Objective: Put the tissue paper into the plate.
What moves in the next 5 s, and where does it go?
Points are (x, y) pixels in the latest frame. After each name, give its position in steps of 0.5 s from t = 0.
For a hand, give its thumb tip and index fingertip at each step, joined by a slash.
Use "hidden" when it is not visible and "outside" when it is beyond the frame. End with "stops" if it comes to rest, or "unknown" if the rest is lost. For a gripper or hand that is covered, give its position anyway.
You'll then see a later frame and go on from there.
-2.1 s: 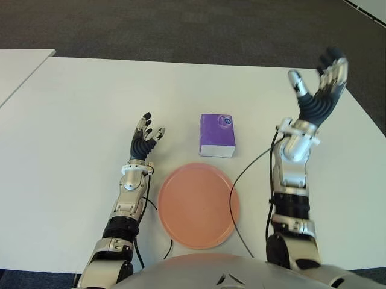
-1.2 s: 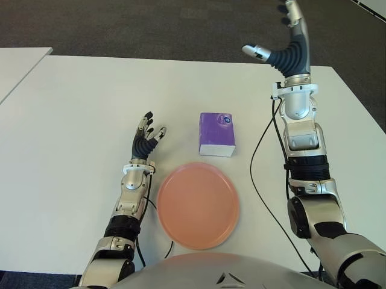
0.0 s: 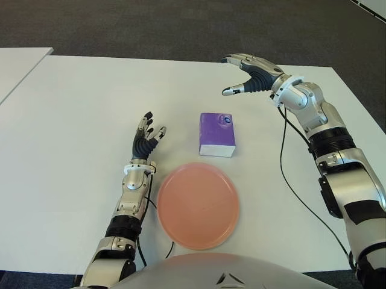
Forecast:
right robot hand: (224, 93)/(222, 61) (221, 98)/(216, 66) (221, 107)/(212, 75) (220, 121)/(208, 90) (218, 135)/(204, 105) (216, 148)/(200, 121) (216, 156)/(201, 128) (217, 160)/(202, 132) (219, 154)/(207, 125) (222, 145)/(211, 115) (223, 140)/(212, 107)

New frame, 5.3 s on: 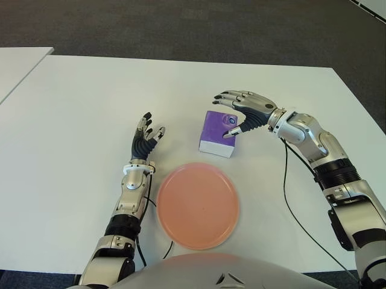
right robot hand: (224, 136)/(213, 102) (222, 138)/(211, 105) (219, 144)/(208, 114) (215, 147)/(206, 119) (214, 146)/(206, 119) (213, 145)/(206, 119) (212, 151)/(205, 122) (212, 163)/(201, 128) (209, 162)/(201, 127) (207, 162)/(201, 126) (205, 161)/(201, 125)

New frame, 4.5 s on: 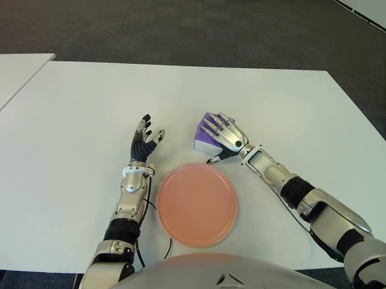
purple tissue pack: (213, 135) (213, 134) (213, 133) (214, 132) (214, 132) (214, 132) (214, 133) (215, 135) (220, 126) (226, 115) (229, 105)
left robot hand: (163, 131)/(148, 115) (162, 129)/(147, 113) (161, 129)/(146, 114) (160, 128)/(145, 113) (159, 128)/(144, 113) (157, 130)/(141, 114) (156, 130)/(140, 114) (156, 129)/(139, 113) (156, 130)/(140, 114) stops
right robot hand: (207, 162)/(201, 126) (205, 161)/(201, 125) (204, 160)/(201, 124) (203, 158)/(203, 123) (203, 155)/(204, 123) (203, 152)/(206, 123) (203, 152)/(207, 124) (204, 152)/(209, 125) (207, 142)/(215, 117) (211, 129)/(222, 105) (213, 119)/(226, 95)

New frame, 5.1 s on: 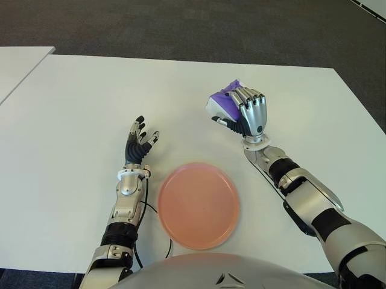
purple tissue pack: (229, 104) (225, 96) (209, 101) (202, 138) (203, 163) (205, 171) (205, 177) (204, 183) (196, 189) (191, 190) (188, 184)
left robot hand: (157, 132)/(142, 116) (158, 131)/(143, 116) (159, 130)/(143, 114) (158, 129)/(142, 113) (162, 128)/(147, 112) stops
right robot hand: (212, 118)/(226, 94) (208, 114)/(221, 88) (193, 127)/(203, 97) (193, 169)/(190, 137) (196, 196)/(183, 162) (199, 204)/(186, 169) (200, 208)/(185, 174) (200, 212)/(185, 178) (193, 218)/(178, 184) (188, 219)/(173, 187) (196, 223)/(164, 183)

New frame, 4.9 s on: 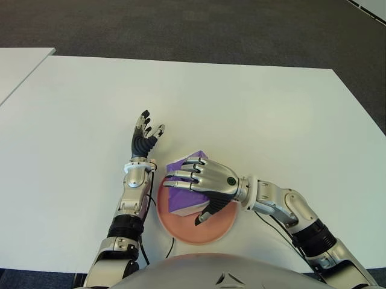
purple tissue pack: (188, 184) (188, 184) (191, 181) (193, 178) (205, 174) stops
right robot hand: (196, 223)/(164, 184) (195, 225)/(163, 182) (200, 212)/(169, 168) (204, 199)/(176, 154) (206, 176)/(186, 122) (226, 125)/(232, 58) (249, 99)/(268, 44) (249, 98)/(272, 52) (259, 113)/(283, 79) (253, 123)/(275, 101) (240, 129)/(259, 107)

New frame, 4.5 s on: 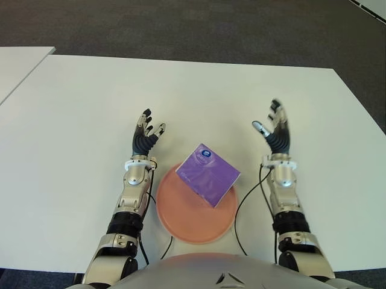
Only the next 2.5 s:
left robot hand: (164, 125)/(149, 110) (164, 125)/(149, 110) (163, 125)/(148, 110) (163, 126)/(148, 112) (162, 131)/(147, 116) (161, 136)/(146, 121)
right robot hand: (253, 123)/(275, 101) (240, 129)/(259, 107) (227, 134)/(244, 114) (217, 139)/(231, 120) (216, 144)/(232, 123) (215, 149)/(234, 127)

